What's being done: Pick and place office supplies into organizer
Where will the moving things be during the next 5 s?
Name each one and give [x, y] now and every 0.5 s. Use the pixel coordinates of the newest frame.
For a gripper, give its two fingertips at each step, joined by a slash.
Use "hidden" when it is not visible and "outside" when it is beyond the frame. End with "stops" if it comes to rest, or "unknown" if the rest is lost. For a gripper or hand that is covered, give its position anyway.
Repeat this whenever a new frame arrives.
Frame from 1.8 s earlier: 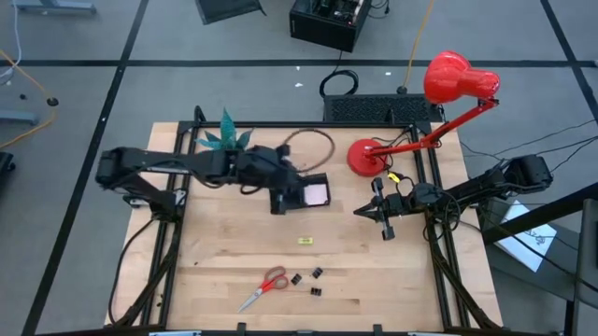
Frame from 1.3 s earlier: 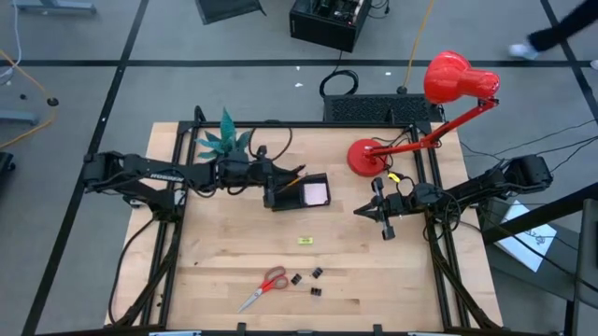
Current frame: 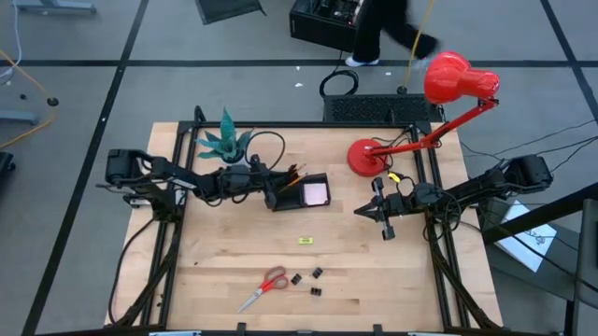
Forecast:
robot's left gripper: [286, 176]/[287, 177] [287, 179]/[288, 182] [288, 176]/[289, 181] [279, 205]/[280, 212] [290, 244]/[289, 248] [292, 246]/[292, 247] [287, 247]/[287, 247] [273, 241]/[273, 241] [270, 234]/[270, 235] [273, 225]/[273, 227] [273, 226]/[273, 226]
robot's right gripper: [354, 212]/[354, 212] [354, 212]/[354, 212] [354, 212]/[354, 212] [354, 212]/[354, 212] [354, 212]/[354, 212] [355, 210]/[355, 210] [355, 214]/[355, 214] [358, 227]/[357, 226] [352, 245]/[348, 231] [347, 245]/[344, 230] [331, 272]/[326, 255]

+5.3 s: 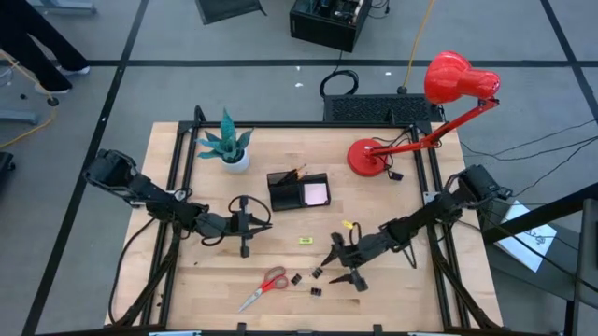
black binder clip: [318, 273] [318, 273] [318, 273] [318, 273] [318, 273] [316, 272] [313, 270] [303, 237] [289, 205] [285, 198] [286, 200]
robot's right gripper: [327, 282]/[321, 266] [318, 269]/[313, 254] [318, 272]/[313, 257] [314, 280]/[309, 265] [315, 278]/[310, 266] [315, 275]/[312, 268] [313, 272]/[313, 271] [300, 238]/[300, 237] [288, 203]/[288, 203] [286, 197]/[286, 197] [286, 200]/[286, 196]

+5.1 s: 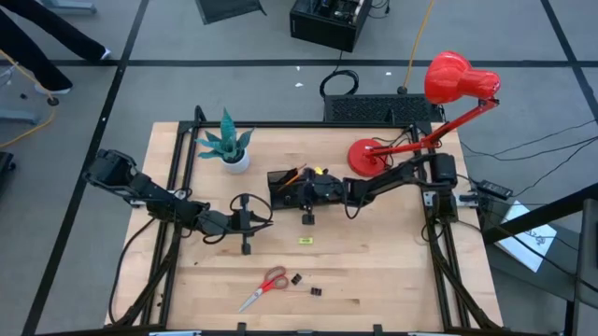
black binder clip: [296, 279] [296, 279] [296, 279] [296, 279] [296, 279] [296, 279] [297, 282] [284, 237] [278, 197] stops
robot's right gripper: [286, 199]/[286, 194] [299, 244]/[297, 236] [306, 273]/[302, 264] [302, 286]/[297, 277] [301, 286]/[295, 277] [298, 282]/[295, 276] [297, 282]/[297, 281] [287, 237]/[287, 236] [285, 198]/[285, 198] stops

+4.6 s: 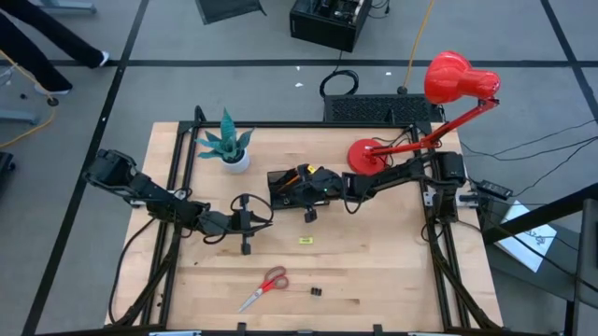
robot's left gripper: [273, 222]/[273, 225] [273, 222]/[273, 225] [273, 223]/[273, 225] [275, 229]/[275, 232] [296, 261]/[296, 264] [308, 297]/[307, 302] [319, 287]/[316, 301] [319, 290]/[315, 304] [318, 289]/[314, 302] [325, 283]/[321, 296] [331, 281]/[326, 294]
robot's right gripper: [286, 195]/[286, 195] [288, 197]/[288, 196] [290, 204]/[289, 200] [318, 239]/[318, 239] [341, 211]/[341, 211] [342, 206]/[342, 206] stops

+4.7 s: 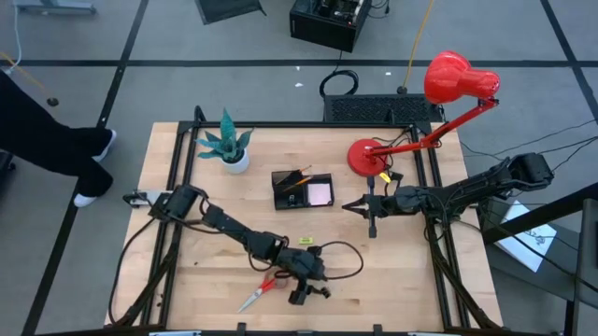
black binder clip: [325, 292] [325, 292] [325, 292] [325, 292] [325, 292] [327, 291] [330, 290] [328, 278] [296, 222] [286, 203] [283, 201]
robot's left gripper: [327, 281]/[323, 294] [332, 281]/[327, 294] [334, 279]/[329, 292] [334, 282]/[329, 295] [334, 283]/[328, 296] [332, 287]/[328, 296] [330, 291]/[329, 293] [330, 282]/[329, 282] [300, 216]/[300, 216] [291, 200]/[291, 200] [291, 198]/[292, 203]

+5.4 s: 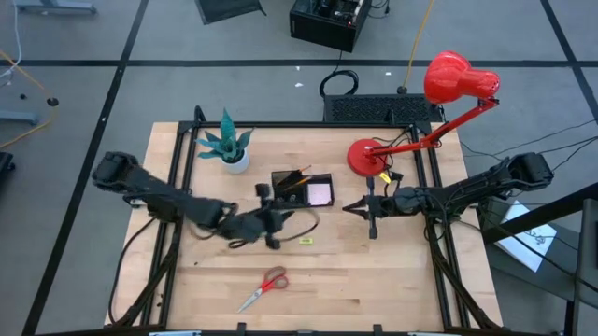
yellow-green eraser: [306, 241] [306, 241] [306, 241] [306, 241] [306, 241] [306, 240] [305, 239] [302, 236] [298, 205] [290, 199] [287, 196]
robot's left gripper: [294, 204]/[295, 210] [269, 229]/[269, 230] [262, 221]/[262, 221] stops
robot's right gripper: [343, 209]/[343, 209] [338, 234]/[338, 234] [315, 246]/[314, 240] [306, 244]/[306, 233] [307, 242]/[308, 232] [308, 242]/[308, 233] [305, 241]/[305, 239] [302, 237]/[302, 234] [299, 206]/[299, 203] [293, 198]/[294, 195] [290, 198]/[290, 195]

